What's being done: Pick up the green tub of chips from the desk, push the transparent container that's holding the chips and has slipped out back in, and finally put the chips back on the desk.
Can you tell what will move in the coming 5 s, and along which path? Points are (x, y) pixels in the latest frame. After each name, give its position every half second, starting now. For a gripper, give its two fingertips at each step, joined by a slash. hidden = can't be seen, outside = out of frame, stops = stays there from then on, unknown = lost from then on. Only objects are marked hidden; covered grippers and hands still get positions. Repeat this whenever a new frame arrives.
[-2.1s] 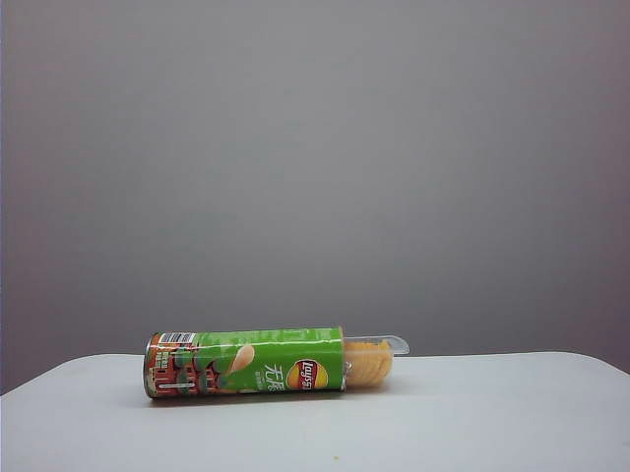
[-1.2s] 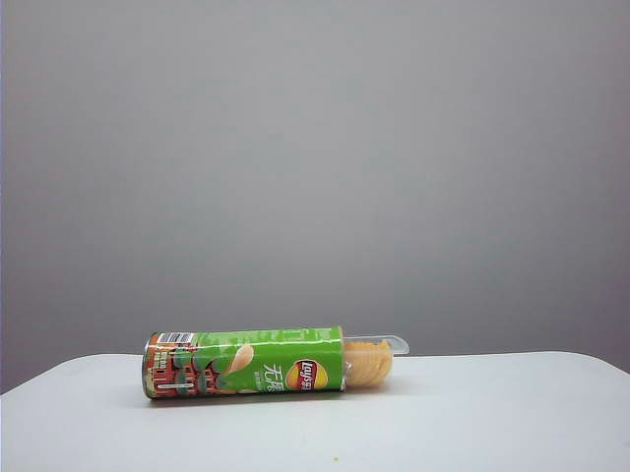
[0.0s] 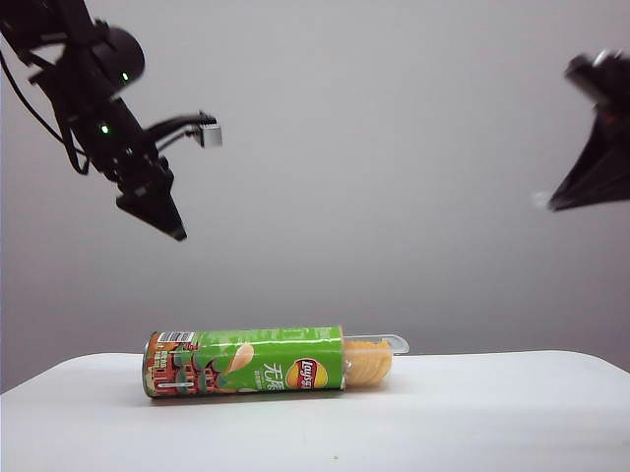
green Lay's chips tub: (244, 363) (244, 363) (244, 363) (253, 349) (273, 318) (311, 263) (317, 256) (343, 249) (316, 264) (274, 308) (262, 376)
transparent container of chips: (307, 363) (307, 363) (307, 363) (316, 350) (338, 319) (378, 260) (375, 253) (365, 249) (323, 265) (281, 309) (269, 377)
robot's left gripper: (184, 227)/(187, 239) (189, 282)/(189, 305) (196, 348)/(193, 377) (199, 356)/(197, 377) (230, 294)/(228, 313) (260, 261)/(259, 277) (263, 260)/(263, 275) (303, 252)/(305, 268) (273, 263)/(273, 279) (199, 330)/(198, 347) (205, 375)/(205, 394)
robot's right gripper: (550, 214)/(551, 214) (496, 248)/(496, 249) (488, 246)/(489, 247) (493, 252)/(494, 253) (507, 236)/(517, 254) (495, 220)/(504, 244) (478, 225)/(479, 228) (441, 227)/(441, 229) (455, 204)/(465, 233) (467, 212)/(479, 241) (469, 219)/(482, 246)

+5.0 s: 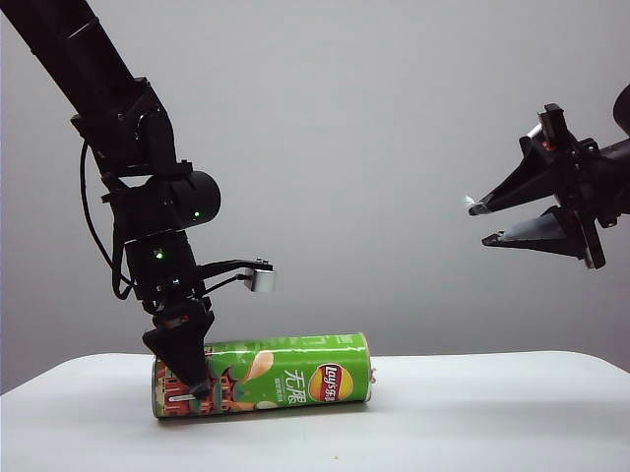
robot's left gripper: (205, 375)/(205, 394) (194, 377)/(201, 404) (170, 281)/(177, 306) (79, 39)/(124, 58) outside outside outside outside outside outside outside
robot's right gripper: (469, 218)/(481, 246) (467, 216)/(486, 254) (493, 253)/(502, 265) (549, 164)/(550, 165) (600, 6)/(601, 7) outside outside outside outside outside outside

